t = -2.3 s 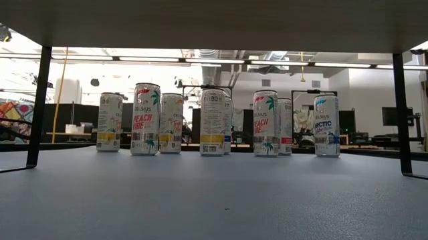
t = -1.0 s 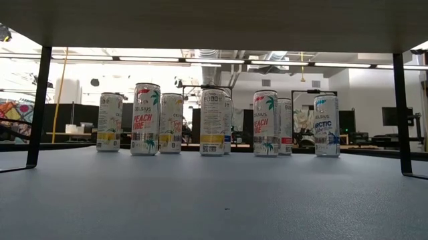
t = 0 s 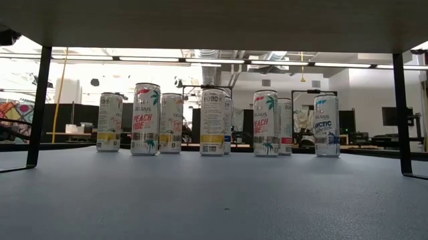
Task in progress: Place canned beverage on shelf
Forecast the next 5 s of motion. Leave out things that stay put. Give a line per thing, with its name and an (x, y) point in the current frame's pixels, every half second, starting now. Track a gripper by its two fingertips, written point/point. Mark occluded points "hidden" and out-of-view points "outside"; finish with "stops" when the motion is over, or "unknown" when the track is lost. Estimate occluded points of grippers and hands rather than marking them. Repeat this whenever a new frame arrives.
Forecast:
white and blue Arctic Vibe can: (327, 126) (327, 126) (327, 126) (327, 126) (327, 126) (327, 126) (328, 126) (320, 116) (280, 64) hidden hidden
right gripper: outside outside (307, 77)/(324, 76) (310, 83)/(327, 82) (314, 93)/(330, 91) (316, 103)/(331, 101) (320, 105)/(334, 103) (320, 105)/(332, 103) outside outside outside

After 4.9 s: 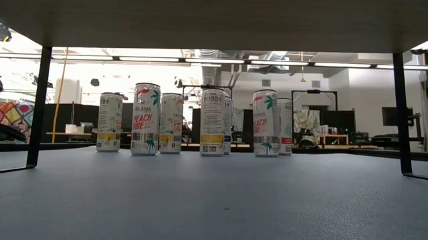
white and blue Arctic Vibe can: hidden hidden (231, 23) (218, 69) (215, 109) (207, 109) (199, 111) (191, 114) (188, 114) stops
right gripper: outside outside outside outside (219, 80)/(215, 82) (211, 80)/(207, 82) (203, 81)/(202, 83) (196, 85)/(197, 86) (196, 77)/(198, 81) outside outside

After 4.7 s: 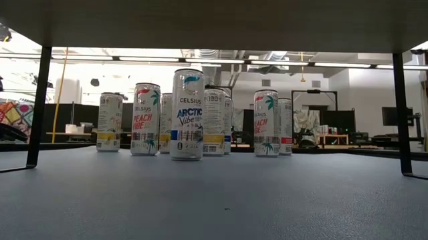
white and blue Arctic Vibe can: (187, 114) (187, 114) (187, 114) (185, 104) (180, 77) (176, 51) hidden hidden hidden hidden hidden

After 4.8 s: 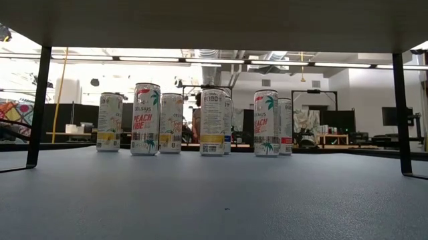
right gripper: outside outside outside outside outside outside outside outside (218, 82)/(226, 83) (215, 91)/(224, 93) (216, 93)/(224, 94)

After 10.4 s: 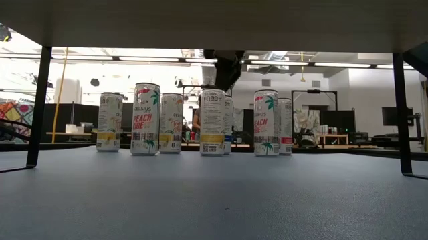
white and blue Arctic Vibe can: (221, 121) (221, 121) (221, 121) (227, 98) (223, 55) hidden hidden hidden hidden hidden hidden
right gripper: (217, 94)/(224, 95) (219, 101)/(227, 101) (218, 101)/(225, 101) (226, 81)/(233, 80) outside outside outside outside outside outside outside

